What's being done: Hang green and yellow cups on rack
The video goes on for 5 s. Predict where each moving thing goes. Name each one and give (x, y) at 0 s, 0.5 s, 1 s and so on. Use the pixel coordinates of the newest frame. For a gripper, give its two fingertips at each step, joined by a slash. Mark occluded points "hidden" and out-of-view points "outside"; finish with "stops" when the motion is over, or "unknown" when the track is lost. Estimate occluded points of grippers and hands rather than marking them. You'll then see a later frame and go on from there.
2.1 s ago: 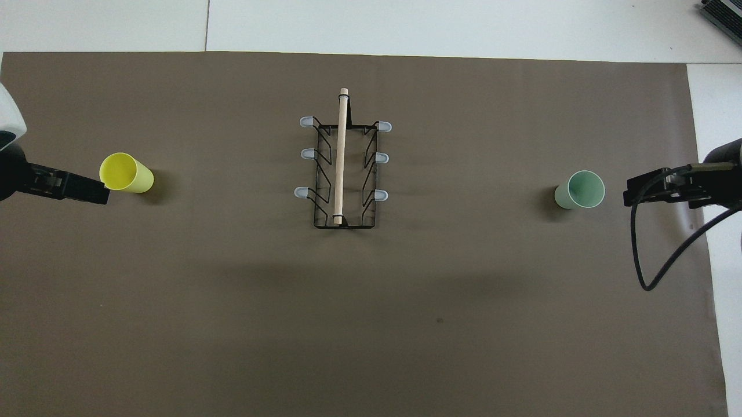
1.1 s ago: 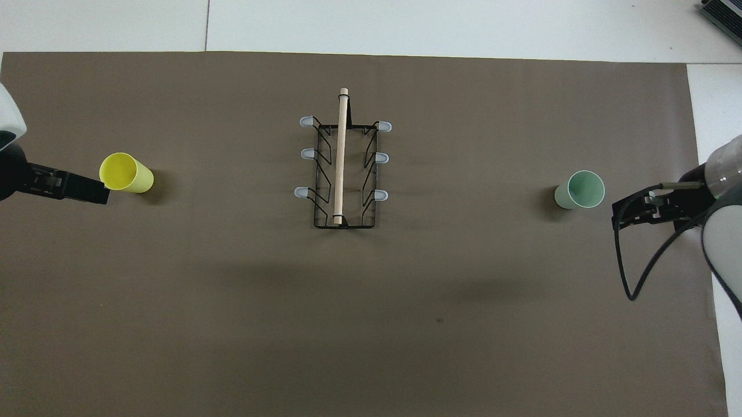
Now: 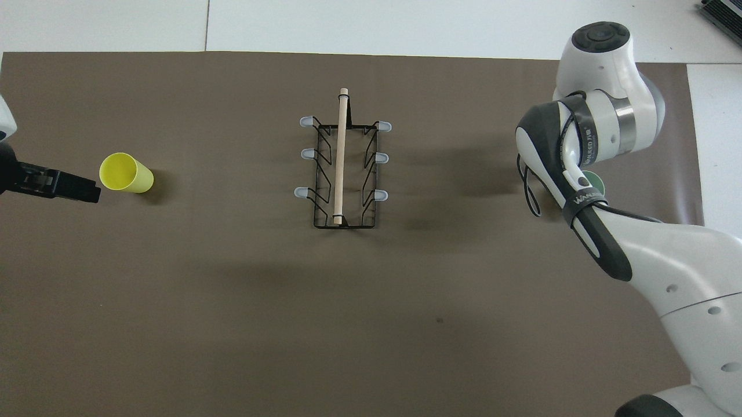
yellow cup: (126, 173) (126, 173) (126, 173) (126, 173) (126, 173) (126, 173) (127, 171) (129, 170) (130, 168) (135, 162) (131, 144)
green cup: (580, 190) (580, 190) (581, 190) (582, 190) (583, 190) (585, 185) (554, 174) (522, 163) (489, 152) (466, 132) (458, 135)
robot's left gripper: (90, 193)/(29, 183) (82, 157)/(23, 152) (69, 126)/(17, 137) (82, 112)/(48, 146) (73, 119)/(57, 160) (76, 131)/(83, 172) (105, 161)/(114, 197) (120, 158)/(134, 193) (124, 153)/(139, 188) (142, 153)/(152, 180) (136, 133)/(147, 163)
robot's right gripper: (581, 157)/(542, 174) (566, 165)/(541, 197) (569, 176)/(557, 214) (578, 169)/(571, 208) (582, 171)/(580, 209) (583, 172)/(582, 201) (554, 171)/(544, 201) (548, 163)/(529, 192) (502, 146)/(481, 174) (467, 123)/(446, 150) (458, 125)/(436, 151)

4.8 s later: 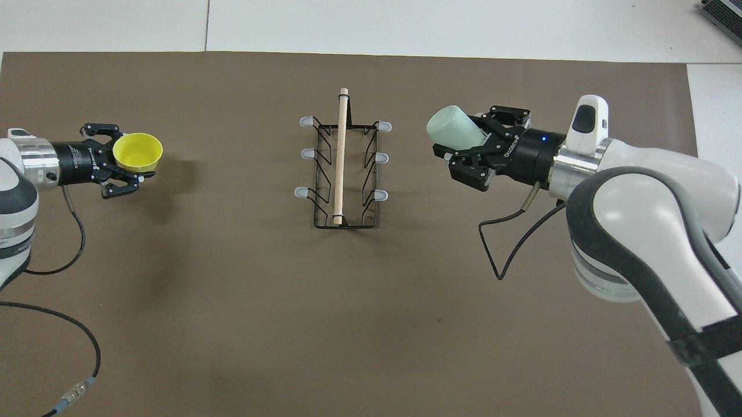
yellow cup: (137, 154) (117, 123) (122, 105) (135, 101) (161, 102) (208, 118) (250, 142) (266, 158) (269, 166) (268, 177) (272, 182)
green cup: (457, 131) (459, 146) (421, 161) (402, 167) (384, 176) (372, 184) (371, 188) (376, 191) (374, 197) stops
robot's left gripper: (141, 143)/(151, 172) (116, 106)/(130, 137) (121, 89)/(135, 123) (132, 84)/(143, 119) (158, 77)/(160, 114) (209, 91)/(194, 124) (250, 114)/(225, 142) (264, 135)/(235, 159) (281, 146)/(250, 166) (280, 157)/(250, 177) (284, 164)/(254, 183)
robot's right gripper: (458, 120)/(437, 147) (459, 133)/(436, 158) (422, 148)/(398, 170) (401, 153)/(377, 175) (382, 162)/(358, 185) (374, 168)/(352, 192) (374, 171)/(352, 195) (385, 166)/(355, 198) (418, 158)/(382, 191) (492, 124)/(456, 164) (545, 110)/(516, 153)

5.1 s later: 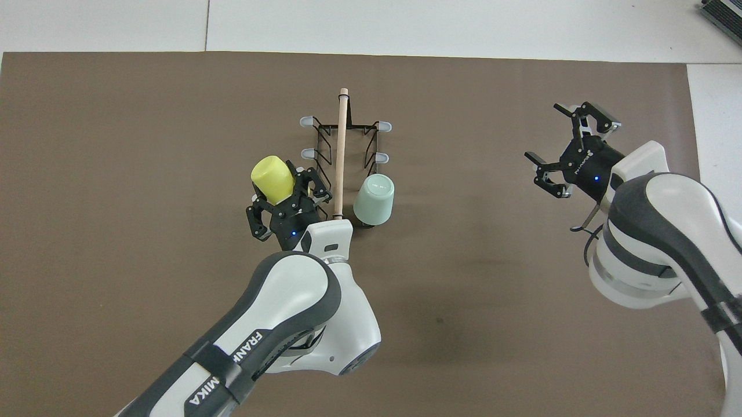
yellow cup: (275, 182) (289, 183) (309, 197) (310, 198) (310, 198) hidden (310, 198) stops
robot's left gripper: (286, 162)/(257, 181) (306, 161)/(274, 182) (314, 157)/(274, 183) (322, 159)/(282, 185) (317, 152)/(275, 178) (298, 145)/(252, 165) (268, 148)/(215, 157) (187, 181)/(132, 172) (115, 189)/(54, 176) (90, 199)/(26, 188) (94, 198)/(33, 189)
robot's right gripper: (556, 108)/(529, 152) (595, 120)/(583, 168) (619, 130)/(605, 179) (603, 161)/(566, 197) (623, 190)/(566, 201) (678, 211)/(613, 205) (689, 214)/(626, 206) (716, 219)/(653, 210) (732, 224)/(669, 216) (726, 232)/(663, 226) (725, 232)/(662, 226)

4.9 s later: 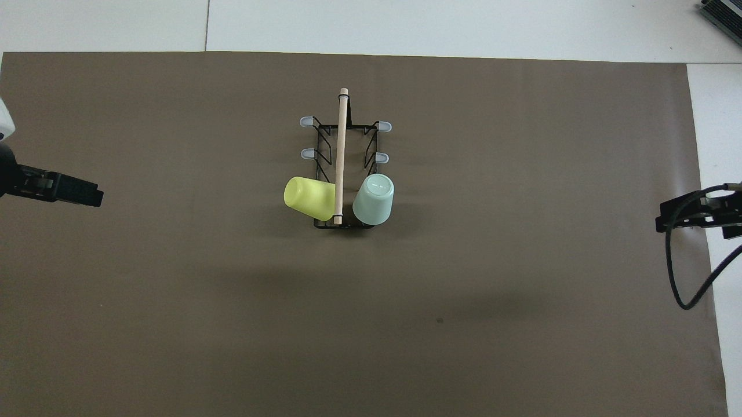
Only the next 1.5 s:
robot's right gripper: (725, 232)/(662, 226) (725, 232)/(662, 226) (725, 223)/(663, 217) (722, 210)/(660, 204)

